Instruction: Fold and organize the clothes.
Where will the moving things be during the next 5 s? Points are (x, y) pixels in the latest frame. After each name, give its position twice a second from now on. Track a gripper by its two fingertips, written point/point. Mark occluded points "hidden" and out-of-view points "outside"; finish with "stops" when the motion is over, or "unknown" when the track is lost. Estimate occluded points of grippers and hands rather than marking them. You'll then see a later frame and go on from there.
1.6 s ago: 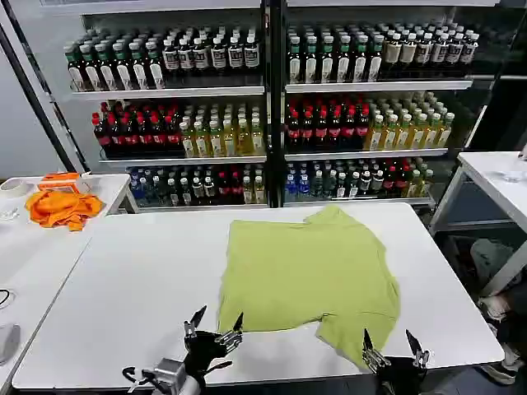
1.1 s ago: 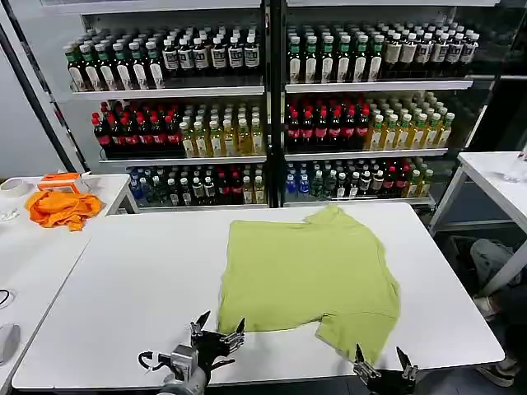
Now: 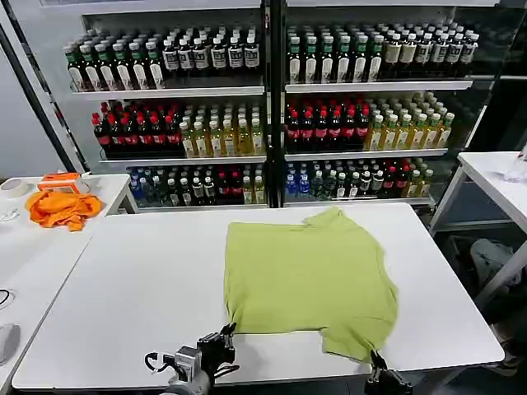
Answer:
light green T-shirt: (312, 280) (309, 273) (307, 266) (306, 264) (306, 263) (307, 263) (307, 263) (307, 263) (308, 268) (308, 286) (308, 295)
robot's left gripper: (236, 324)/(237, 324) (234, 316)/(235, 316) (237, 302)/(238, 302) (240, 285)/(241, 285) (236, 280)/(248, 283) (227, 281)/(254, 287) (234, 290)/(236, 290) (234, 292)/(235, 292) (234, 297)/(234, 297) (229, 315)/(230, 315) (214, 330)/(240, 334)
robot's right gripper: (374, 346)/(374, 346) (390, 314)/(390, 314) (386, 288)/(386, 288) (382, 270)/(382, 270) (365, 265)/(381, 262) (362, 275)/(391, 271) (386, 293)/(388, 293) (387, 302)/(387, 302) (387, 309)/(387, 309) (397, 325)/(397, 325) (397, 331)/(431, 328)

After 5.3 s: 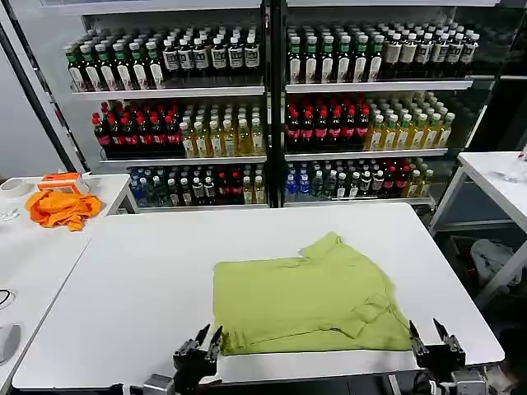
light green T-shirt: (308, 301) (308, 301) (308, 301) (307, 301) (301, 299) (295, 297) (296, 296) (296, 301) (298, 311) stops
robot's left gripper: (201, 322)/(233, 328) (193, 301)/(224, 307) (207, 274)/(234, 278) (212, 259)/(236, 261) (222, 262)/(223, 262) (223, 261)/(223, 261) (222, 253)/(223, 253) (221, 263)/(222, 263) (215, 285)/(215, 286) (203, 289)/(230, 296) (198, 301)/(226, 304)
robot's right gripper: (401, 318)/(436, 314) (381, 284)/(413, 280) (347, 252)/(373, 249) (329, 240)/(353, 238) (332, 241)/(332, 241) (331, 241)/(331, 241) (341, 233)/(341, 233) (358, 253)/(358, 253) (369, 282)/(369, 282) (358, 293)/(388, 291) (362, 299)/(393, 297)

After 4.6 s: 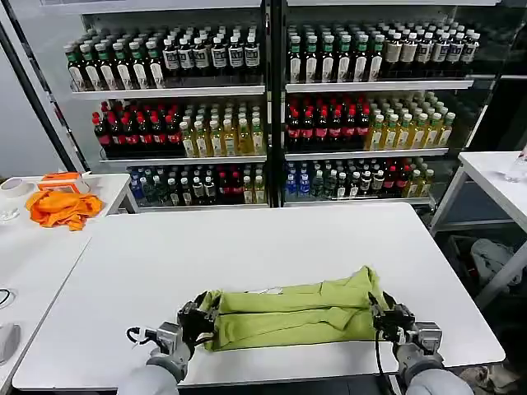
light green T-shirt: (299, 314) (299, 314) (299, 314) (299, 314) (299, 314) (294, 315) (285, 315) (277, 316) (252, 315) (226, 314) (225, 314)
robot's left gripper: (202, 289)/(229, 297) (200, 303)/(228, 305) (199, 304)/(228, 301) (201, 307)/(230, 301) (221, 306)/(221, 305) (221, 305)/(222, 304) (220, 307)/(221, 306) (194, 301)/(194, 301) (163, 303)/(163, 303) (123, 303)/(154, 297) (134, 309)/(164, 302)
robot's right gripper: (359, 294)/(389, 292) (362, 300)/(393, 298) (363, 306)/(394, 304) (359, 309)/(391, 308) (358, 309)/(389, 308) (356, 307)/(387, 306) (357, 307)/(389, 306) (355, 306)/(386, 305) (353, 305)/(384, 304) (348, 307)/(379, 305) (349, 309)/(379, 307)

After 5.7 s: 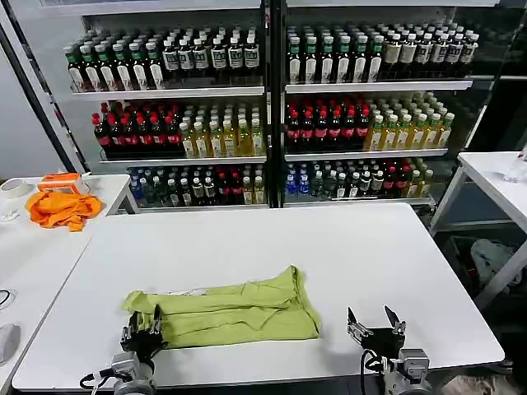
light green T-shirt: (224, 314) (220, 315) (186, 315) (198, 313) (216, 312) (222, 313) (222, 313) (222, 313) (223, 313) (226, 312) (215, 310)
robot's left gripper: (150, 310)/(150, 310) (145, 309)/(145, 309) (108, 295)/(108, 295) (127, 277)/(128, 277) (195, 282)/(195, 281) (223, 289)/(247, 282) (215, 284)/(238, 274) (176, 298)/(202, 290) (178, 312)/(201, 306) (190, 303)/(190, 303) (192, 299)/(192, 299)
robot's right gripper: (348, 307)/(379, 306) (349, 307)/(381, 305) (350, 305)/(381, 303) (354, 307)/(385, 305) (354, 310)/(385, 308) (354, 312)/(385, 310) (351, 312)/(383, 310) (352, 313)/(384, 311) (357, 313)/(389, 311) stops

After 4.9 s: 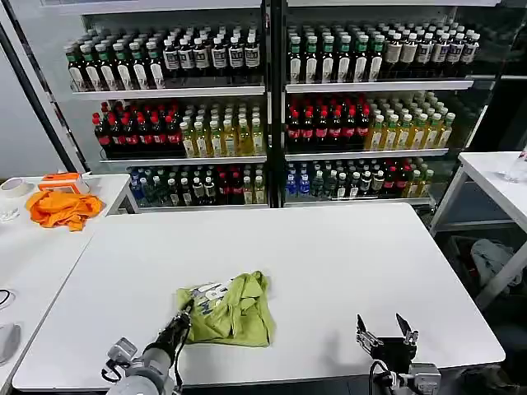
light green T-shirt: (226, 312) (172, 300) (93, 285) (143, 291) (193, 289) (222, 292) (229, 294) (230, 294) (230, 294) (241, 287) (268, 271)
robot's left gripper: (193, 300)/(193, 299) (153, 283)/(153, 283) (79, 249)/(80, 249) (150, 265)/(151, 265) (226, 273)/(227, 274) (248, 272)/(277, 278) (194, 275)/(220, 267) (137, 287)/(165, 274) (122, 291)/(150, 276) (114, 294)/(142, 278) (118, 295)/(146, 280)
robot's right gripper: (358, 314)/(390, 313) (358, 311)/(390, 309) (351, 310)/(383, 309) (361, 310)/(394, 308) (367, 310)/(400, 309) (358, 302)/(391, 300) (313, 294)/(341, 293) (269, 293)/(293, 295) (265, 295)/(265, 295) (270, 295)/(270, 295) (295, 270)/(295, 270)

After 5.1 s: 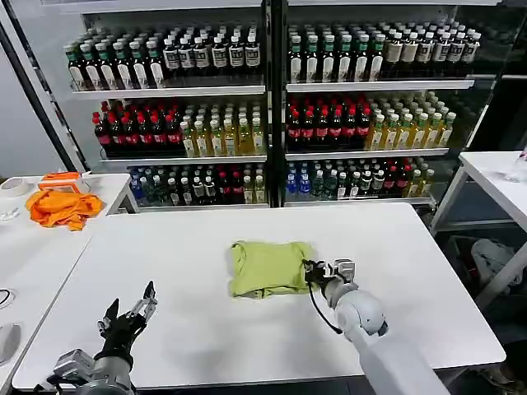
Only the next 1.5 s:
robot's left gripper: (119, 295)/(148, 280) (131, 291)/(161, 279) (145, 279)/(180, 276) (156, 284)/(190, 285)
robot's right gripper: (290, 265)/(308, 264) (303, 254)/(327, 247) (337, 278)/(367, 273) (354, 289)/(386, 284)

